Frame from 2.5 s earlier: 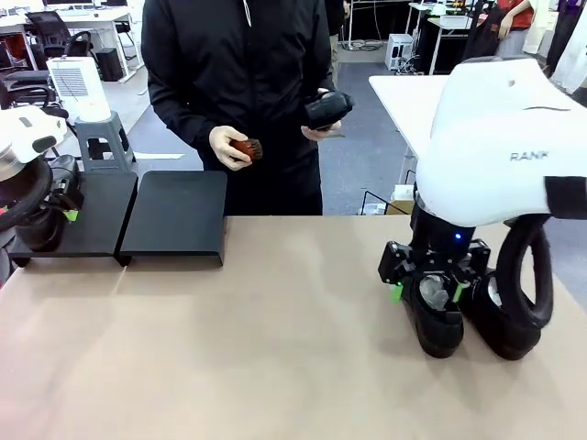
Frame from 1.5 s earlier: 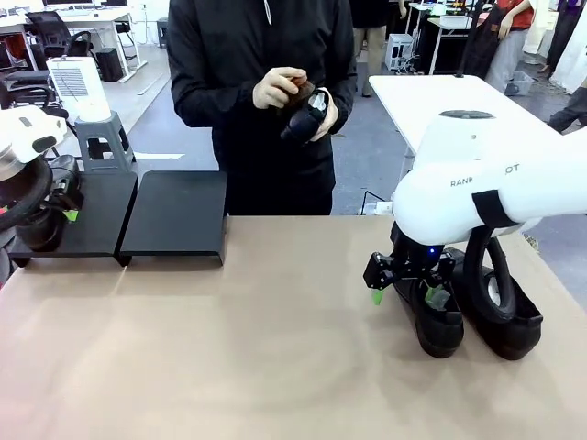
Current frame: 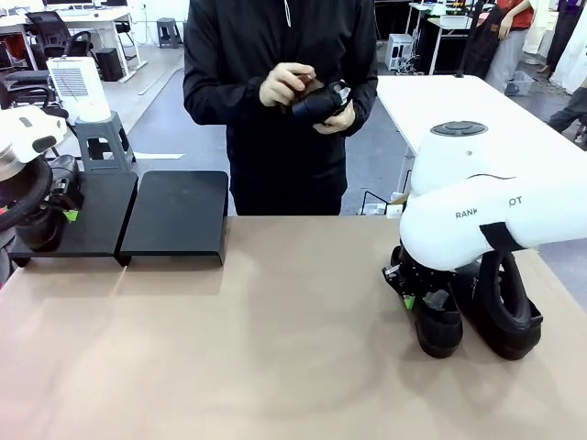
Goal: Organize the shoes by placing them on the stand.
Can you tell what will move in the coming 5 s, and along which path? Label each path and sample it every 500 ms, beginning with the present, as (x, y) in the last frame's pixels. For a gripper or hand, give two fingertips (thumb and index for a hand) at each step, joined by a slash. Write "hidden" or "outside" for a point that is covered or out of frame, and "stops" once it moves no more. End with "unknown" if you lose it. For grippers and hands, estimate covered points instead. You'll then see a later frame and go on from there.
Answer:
black leather shoe: (428, 302) (393, 292) (307, 348) (298, 343) (288, 338) stops
black leather shoe: (320, 104) (314, 109) (309, 108) (310, 121) (312, 133) (318, 145) (323, 149) (321, 147) (316, 148) (309, 137) (304, 121)
brown wooden shoe brush: (305, 84) (310, 85) (293, 94) (304, 110) (314, 126) (316, 134) (317, 129) (316, 126) (315, 133) (310, 125) (293, 109)
hand on the left: (313, 70)/(304, 88) (317, 71)/(308, 89) (299, 81)/(290, 100) (311, 96)/(308, 112) (323, 112)/(327, 124) (324, 117)/(331, 133) (325, 111)/(331, 122) (328, 109)/(335, 117) (329, 112)/(338, 128) (323, 106)/(330, 115) (305, 93)/(314, 103)
hand on the right: (343, 94)/(314, 126) (337, 95)/(314, 134) (327, 93)/(314, 133) (329, 94)/(322, 132) (331, 95)/(331, 131) (332, 103)/(335, 145) (332, 115)/(351, 141) (334, 110)/(346, 140) (332, 111)/(337, 145) (328, 106)/(332, 138) (323, 102)/(322, 129)
robot's left gripper: (71, 216)/(19, 212) (71, 216)/(20, 212) (71, 216)/(20, 211) (71, 216)/(20, 211) (71, 216)/(20, 212) (71, 216)/(19, 212) (71, 216)/(19, 212) (75, 216)/(23, 211) (186, 276)/(132, 269) (202, 289)/(146, 284) (253, 347)/(192, 367)
robot's right gripper: (412, 305)/(410, 305) (378, 291)/(376, 291) (290, 348)/(287, 348) (275, 326)/(263, 323) (288, 314)/(252, 304) (332, 295)/(284, 275) (312, 303)/(262, 286) (316, 301)/(267, 283) (412, 279)/(368, 257) (421, 281)/(378, 256) (421, 280)/(377, 256)

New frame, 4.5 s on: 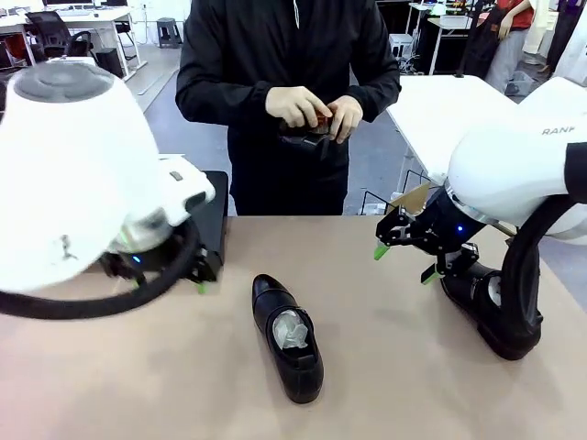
black leather shoe: (288, 338) (288, 338) (288, 338) (288, 338) (288, 338) (288, 339) (263, 324) (208, 286) (162, 251) (130, 224) (107, 204)
black leather shoe: (309, 137) (304, 121) (306, 103) (306, 111) (306, 113) (314, 118) (323, 116) (331, 116) (330, 122) (332, 123) (334, 120)
brown wooden shoe brush: (310, 125) (293, 109) (279, 100) (286, 94) (292, 94) (299, 89) (295, 94) (297, 94) (302, 100) (303, 105) (301, 109)
hand on the left: (323, 106)/(330, 115) (305, 93)/(314, 103) (282, 87)/(274, 103) (291, 82)/(280, 102) (296, 81)/(287, 100) (304, 76)/(298, 92) (297, 80)/(294, 98) (305, 81)/(298, 100) (318, 84)/(306, 98) (318, 88)/(306, 103) (311, 93)/(301, 110)
hand on the right: (328, 106)/(332, 138) (323, 102)/(322, 129) (327, 87)/(315, 120) (327, 91)/(309, 136) (320, 86)/(309, 140) (327, 91)/(320, 143) (338, 94)/(312, 134) (344, 95)/(298, 130) (335, 100)/(308, 145) (335, 102)/(316, 150) (339, 102)/(320, 148)
robot's left gripper: (202, 289)/(146, 284) (253, 347)/(192, 367) (279, 341)/(224, 363) (291, 346)/(240, 365) (288, 363)/(252, 376) (279, 362)/(269, 366) (267, 358)/(265, 359) (154, 286)/(152, 286) (107, 242)/(105, 242) (111, 257)/(109, 256) (75, 215)/(73, 215)

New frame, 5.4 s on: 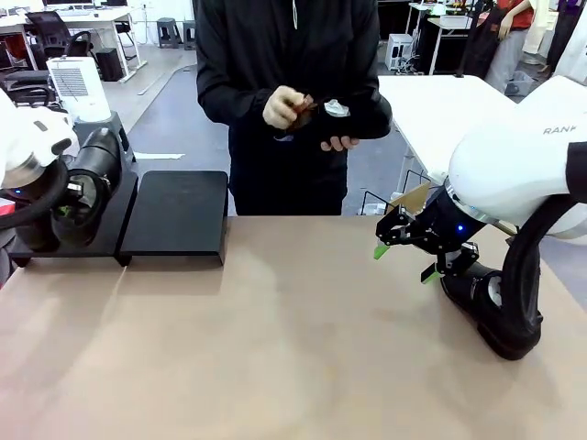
black leather shoe: (89, 188) (94, 191) (95, 192) (96, 195) (92, 206) stops
black leather shoe: (337, 117) (338, 116) (336, 115) (340, 115) (340, 113) (349, 117) (343, 115) (353, 107) (350, 97) (360, 104) (357, 114)
brown wooden shoe brush: (300, 113) (302, 110) (307, 102) (303, 104) (306, 98) (305, 116) (300, 104) (304, 101) (310, 97) (302, 96) (294, 104)
hand on the left: (305, 97)/(296, 116) (311, 92)/(301, 110) (318, 82)/(308, 100) (308, 86)/(302, 104) (321, 77)/(311, 94) (324, 100)/(313, 115) (316, 86)/(305, 102) (312, 89)/(308, 107) (316, 83)/(318, 100) (304, 81)/(305, 97) (295, 89)/(292, 107)
hand on the right: (342, 103)/(324, 146) (344, 100)/(328, 145) (333, 94)/(329, 144) (342, 101)/(318, 138) (342, 100)/(321, 139) (356, 103)/(340, 148) (346, 101)/(321, 137) (349, 101)/(321, 129) (344, 101)/(309, 131) (358, 102)/(333, 124) (363, 105)/(337, 133)
robot's left gripper: (62, 208)/(60, 208) (71, 214)/(69, 214) (74, 215)/(72, 215) (75, 215)/(71, 215) (74, 207)/(51, 206) (76, 190)/(51, 190) (75, 197)/(51, 197) (128, 208)/(105, 208) (167, 219)/(143, 221) (161, 216)/(137, 218) (163, 217)/(139, 219)
robot's right gripper: (421, 280)/(377, 255) (421, 280)/(377, 255) (421, 280)/(377, 255) (421, 280)/(377, 255) (421, 280)/(377, 255) (421, 280)/(377, 255) (421, 280)/(377, 255) (421, 280)/(377, 255) (422, 282)/(378, 258) (485, 284)/(436, 271) (510, 281)/(458, 272)

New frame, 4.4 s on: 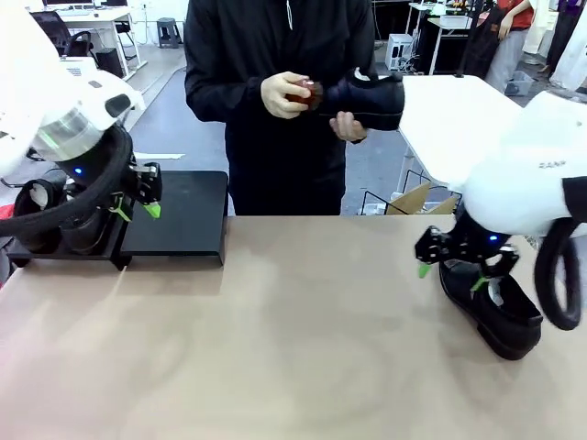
black leather shoe: (360, 102) (360, 115) (349, 114) (338, 114) (344, 113) (342, 107) (331, 100) (322, 106) (338, 126) (420, 169) (504, 235)
brown wooden shoe brush: (305, 94) (292, 104) (305, 101) (318, 97) (310, 99) (283, 116) (251, 127) (245, 132) (259, 136) (280, 143) (285, 148)
hand on the left: (307, 79)/(309, 94) (291, 91)/(288, 109) (313, 83)/(308, 100) (336, 76)/(327, 92) (317, 87)/(316, 106) (288, 103)/(289, 120) (252, 113)/(254, 133) (245, 118)/(247, 138) (259, 122)/(262, 144) (281, 130)/(283, 152) (287, 137)/(283, 158)
hand on the right: (357, 102)/(332, 122) (364, 104)/(338, 131) (359, 105)/(335, 138) (354, 106)/(332, 146) (349, 104)/(324, 139) (352, 106)/(319, 129) (346, 104)/(308, 118) (347, 107)/(299, 117) (357, 114)/(318, 128) (420, 146)/(417, 154) (497, 209)/(525, 215)
robot's right gripper: (470, 287)/(422, 274) (505, 277)/(454, 266) (524, 287)/(472, 284) (522, 287)/(471, 285) (554, 269)/(503, 272) (548, 278)/(504, 287) (545, 279)/(505, 290) (572, 285)/(526, 290) (560, 290)/(516, 290) (566, 287)/(520, 285) outside

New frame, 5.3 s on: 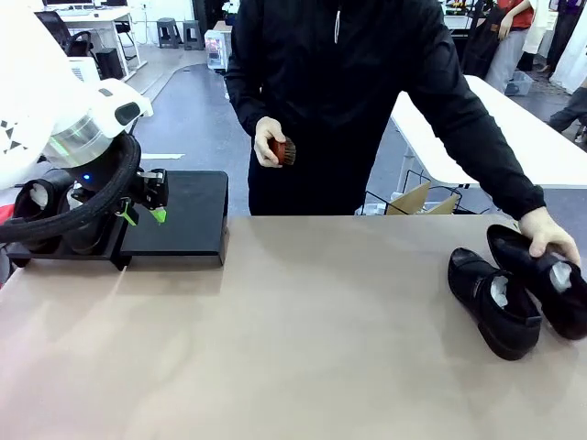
black leather shoe: (543, 280) (544, 288) (545, 296) (546, 301) stops
brown wooden shoe brush: (283, 150) (272, 149) (262, 148) (250, 145) (243, 142) (253, 142) (259, 141) stops
hand on the left: (283, 140)/(277, 161) (273, 138)/(269, 160) (262, 137)/(260, 159) (250, 133)/(251, 155) (243, 130)/(246, 151) (253, 131)/(254, 152) (259, 130)/(260, 151) stops
hand on the right: (535, 253)/(576, 263) (461, 237)/(490, 244) (388, 221)/(405, 225) (336, 209)/(344, 212) (327, 204)/(332, 210) (334, 205)/(339, 212) (338, 207)/(345, 214) (339, 209)/(347, 214) stops
robot's right gripper: outside outside outside (585, 270)/(531, 258) (559, 281)/(508, 273) (554, 286)/(514, 285) (544, 289)/(521, 289) (531, 297)/(518, 296) (528, 294)/(515, 294) (525, 306)/(512, 306) (526, 310)/(515, 311)

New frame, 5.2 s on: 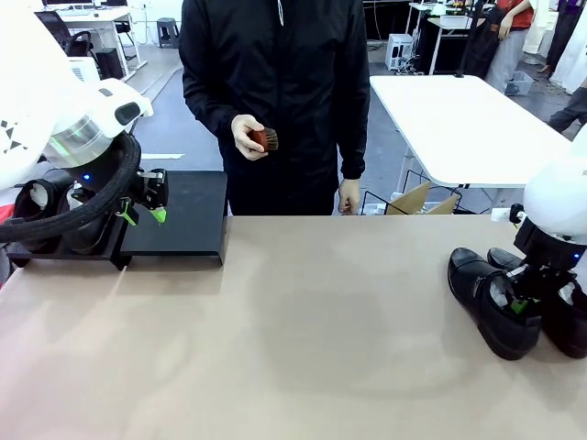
black leather shoe: (495, 303) (493, 301) (473, 288) (457, 284) (380, 310) (313, 338) (302, 353) stops
robot's left gripper: (162, 217)/(138, 219) (162, 217)/(138, 219) (162, 217)/(138, 219) (162, 217)/(138, 219) (162, 217)/(138, 219) (162, 217)/(138, 219) (162, 217)/(138, 219) (162, 217)/(138, 219) (162, 217)/(138, 219) (162, 217)/(138, 219) (178, 225)/(154, 226)
robot's right gripper: (521, 311)/(518, 311) (522, 310)/(521, 310) (493, 289)/(491, 289) (499, 297)/(497, 297) (398, 322)/(396, 322) (332, 350)/(330, 350) (328, 358)/(310, 355) (349, 347)/(307, 343) (365, 339)/(315, 335) (362, 341)/(312, 337) (405, 321)/(356, 311)

